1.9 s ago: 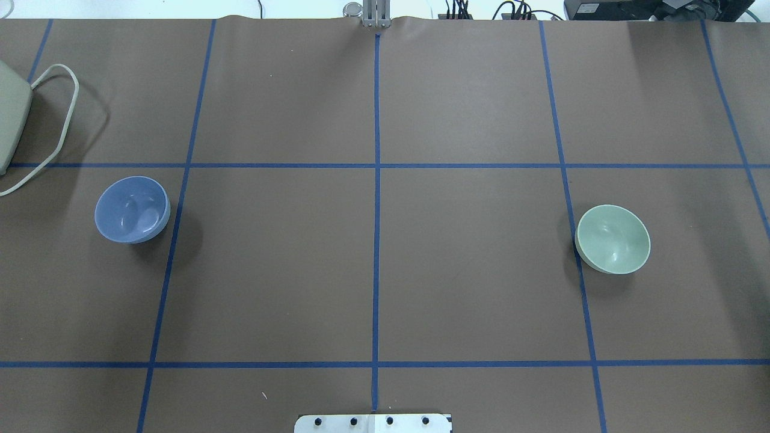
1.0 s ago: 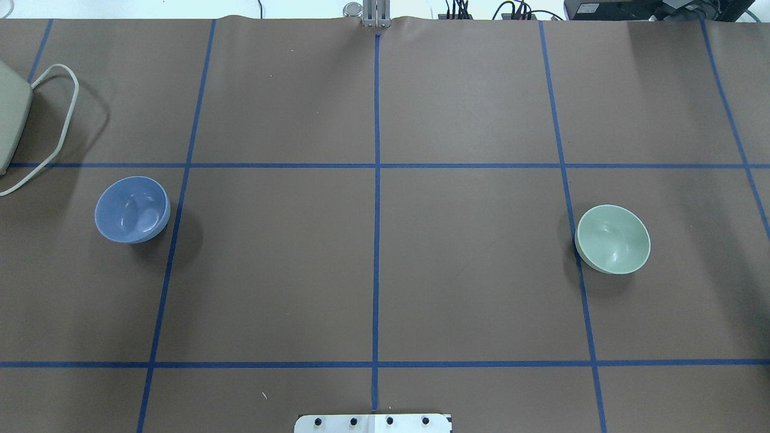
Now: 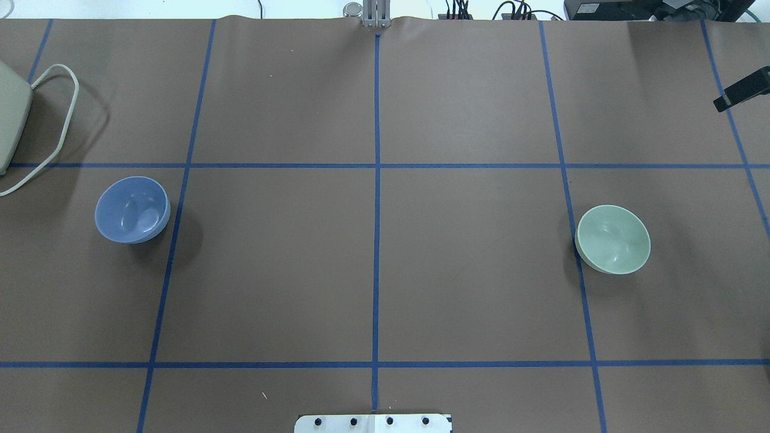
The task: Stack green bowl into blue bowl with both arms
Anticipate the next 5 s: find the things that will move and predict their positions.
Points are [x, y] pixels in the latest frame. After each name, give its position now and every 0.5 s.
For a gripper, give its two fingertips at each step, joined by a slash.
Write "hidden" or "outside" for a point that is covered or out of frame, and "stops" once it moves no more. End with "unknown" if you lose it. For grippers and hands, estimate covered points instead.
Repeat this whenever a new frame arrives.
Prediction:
blue bowl: [132, 210] [132, 210] [132, 210] [132, 210] [147, 203] [225, 194] [332, 202] [376, 216] stops
robot's left gripper: outside [2, 129]/[38, 146] [71, 174]/[110, 183] [99, 192]/[120, 197] [119, 194]/[120, 194] [182, 177]/[183, 177] [305, 200]/[307, 200] [346, 213]/[348, 213] [346, 217]/[349, 217] [326, 209]/[363, 212] [235, 171]/[283, 182]
robot's right gripper: [719, 107]/[762, 90] [649, 124]/[691, 109] [644, 127]/[687, 113] [644, 127]/[686, 112] [643, 126]/[686, 112] [643, 126]/[685, 111] [643, 126]/[685, 112] [643, 126]/[685, 112] [643, 126]/[685, 112] [644, 128]/[686, 113] [659, 152]/[702, 138]

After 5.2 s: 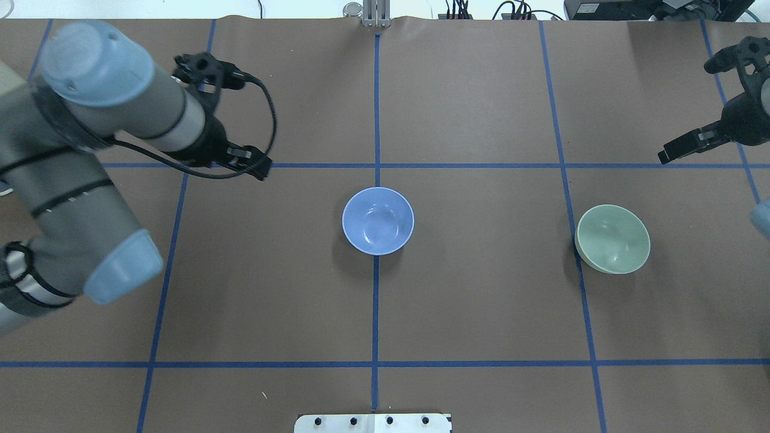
green bowl: [612, 239] [612, 239] [612, 239] [612, 239] [612, 239] [612, 240] [587, 215] [537, 173] [446, 159] [384, 199] [373, 220]
robot's left gripper: [172, 143]/[220, 159] outside/[23, 104] outside outside outside outside outside outside outside stops
robot's right gripper: [662, 172]/[705, 160] [653, 217]/[696, 205] [636, 231]/[674, 220] [629, 236]/[667, 225] [624, 237]/[658, 226] [631, 233]/[640, 230] [635, 221]/[637, 221] [568, 168]/[569, 168] [466, 170]/[468, 170] [406, 213]/[408, 213] [407, 223]/[409, 224]

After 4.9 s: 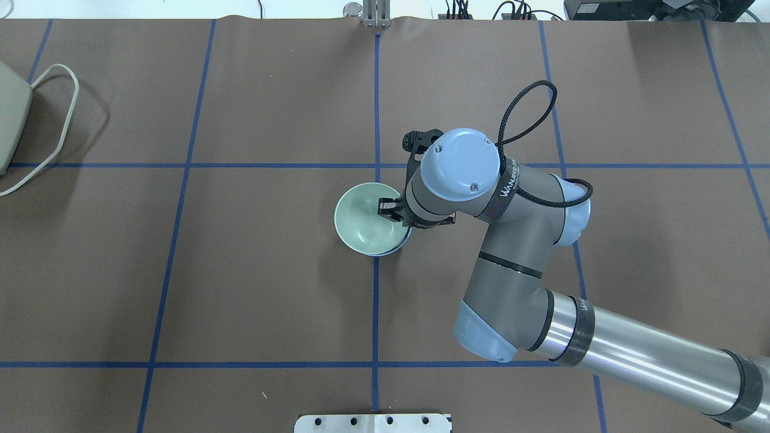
robot's right gripper: [406, 223]/[408, 223] [413, 225]/[415, 226] [410, 223]/[413, 224] [412, 179]/[448, 183] [509, 116]/[555, 120] [657, 103]/[702, 98] outside outside outside stops

